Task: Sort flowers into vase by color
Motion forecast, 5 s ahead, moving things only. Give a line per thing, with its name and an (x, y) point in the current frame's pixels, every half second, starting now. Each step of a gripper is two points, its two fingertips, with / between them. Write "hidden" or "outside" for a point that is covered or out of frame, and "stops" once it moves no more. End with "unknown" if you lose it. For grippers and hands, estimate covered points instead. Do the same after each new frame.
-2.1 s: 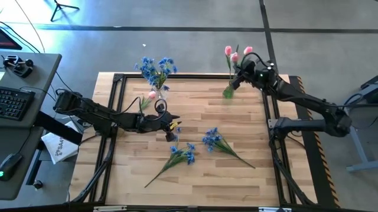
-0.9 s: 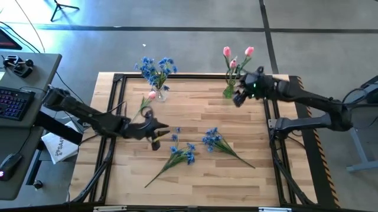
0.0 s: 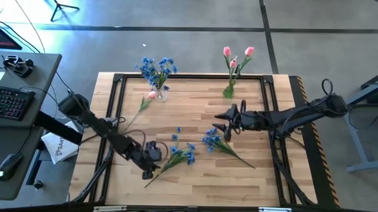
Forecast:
blue flower bunch: (176, 158) (176, 157) (177, 149) (177, 112) (156, 85) (149, 77) (156, 76) (161, 81) stops
robot's left gripper: (161, 160)/(161, 167) (166, 160)/(168, 168) (168, 151)/(168, 152) (179, 111)/(179, 111) (158, 85)/(158, 85) (155, 79)/(155, 79) (157, 79)/(157, 79) (158, 84)/(162, 88) (152, 83)/(157, 89) (152, 87)/(157, 94) (159, 80)/(164, 86)
robot's right gripper: (212, 124)/(214, 117) (215, 137)/(216, 129) (216, 144)/(218, 135) (210, 153)/(212, 144) stops

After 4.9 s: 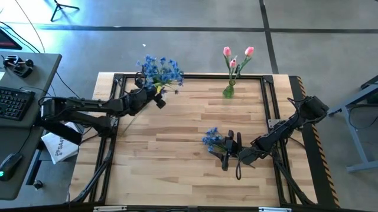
blue flower bunch: (163, 80) (163, 79) (161, 75) (161, 77) (161, 76) (159, 76) (156, 76) stops
robot's left gripper: (158, 81)/(164, 87) (159, 82)/(162, 84) (158, 81)/(158, 81) (157, 82)/(159, 83) (155, 81)/(158, 84) (158, 80)/(161, 81) (161, 82)/(161, 82) (159, 81)/(161, 83) (159, 101)/(160, 104) (146, 127)/(147, 127) (137, 113)/(141, 115)
robot's right gripper: (209, 152)/(211, 143) (209, 152)/(211, 143) (209, 152)/(211, 143) (209, 152)/(211, 143) (209, 152)/(211, 143) (209, 152)/(211, 143) (209, 152)/(211, 143) (209, 152)/(211, 143) (214, 160)/(215, 152) (220, 163)/(221, 156) (220, 162)/(221, 155)

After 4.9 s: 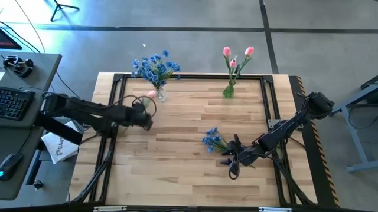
pink tulip: (142, 108) (142, 108) (144, 114) (164, 126) (183, 137) (193, 142) (208, 136) (230, 111) (242, 84) (243, 67) (238, 67)
robot's left gripper: (140, 116)/(143, 117) (136, 109)/(141, 111) (142, 120)/(142, 120) (160, 139)/(160, 139) (182, 139)/(182, 139) (192, 143)/(192, 143) (194, 144)/(194, 145) (187, 139)/(188, 143) stops
robot's right gripper: (220, 162)/(221, 155) (219, 161)/(220, 154) (218, 160)/(220, 153) (215, 158)/(217, 150) (209, 154)/(210, 146) (197, 149)/(197, 140) (190, 149)/(190, 144) (211, 123)/(211, 123) (244, 74)/(244, 74) (241, 62)/(241, 62) (234, 66)/(234, 66)

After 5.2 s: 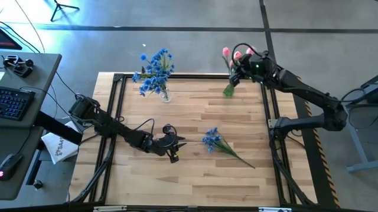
pink tulip: (236, 68) (243, 65) (243, 65) (243, 65) (242, 64) (241, 62) (242, 59) (244, 57) (242, 57) (238, 59) (235, 60)
pink tulip: (231, 75) (230, 75) (230, 72) (230, 70) (231, 68) (231, 66) stops
green glass vase: (229, 90) (229, 90) (229, 88) (229, 86) (229, 85) (229, 82) stops
robot's right gripper: (233, 67)/(233, 67) (239, 62)/(239, 62) (239, 66)/(239, 66) (240, 64)/(240, 64) (241, 61)/(241, 61) (238, 60)/(238, 60) (240, 56)/(240, 56) (243, 54)/(243, 54) (242, 54)/(242, 54) (237, 57)/(237, 57) (235, 60)/(237, 59)

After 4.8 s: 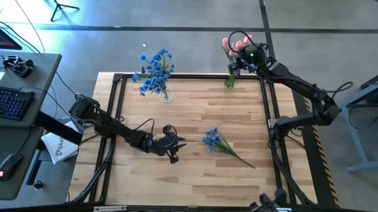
pink tulip: (236, 59) (234, 62) (232, 64) (232, 64) (232, 64) (233, 74) (235, 85) (235, 93) (234, 93) stops
pink tulip: (231, 64) (231, 64) (231, 64) (231, 64) (231, 64) (233, 73) (234, 82) (236, 89) stops
green glass vase: (230, 80) (230, 80) (230, 80) (230, 80) (230, 80) (231, 89) (232, 97) (233, 104) stops
robot's right gripper: (236, 58)/(236, 58) (233, 64)/(240, 61) (242, 73)/(249, 68) (231, 85)/(237, 82) (228, 79)/(237, 75) (226, 76)/(232, 74) (224, 86)/(226, 84) (232, 98)/(234, 97) (230, 100)/(235, 96) (228, 105)/(233, 100) (232, 108)/(239, 101)

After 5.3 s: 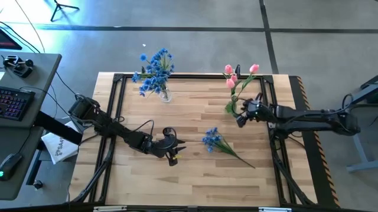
blue flower bunch: (222, 146) (222, 146) (214, 149) (205, 153) (199, 158) (199, 168) (198, 168) (190, 158) (185, 154) (183, 153) (167, 138)
robot's left gripper: (185, 143)/(186, 147) (185, 143)/(186, 147) (185, 143)/(186, 147) (183, 147)/(184, 151) (171, 156)/(171, 160) (189, 162)/(188, 168) (199, 153)/(197, 167) (201, 155)/(197, 169) (202, 151)/(198, 165) (200, 157)/(199, 163) (175, 126)/(175, 126)
robot's right gripper: (233, 114)/(240, 109) (230, 145)/(233, 136) (227, 156)/(230, 145) (224, 153)/(224, 153) (204, 159)/(204, 158) (203, 168)/(203, 168) (203, 167)/(202, 167) (198, 159)/(198, 158) (196, 154)/(195, 153) (195, 153)/(194, 149) (203, 151)/(203, 143)

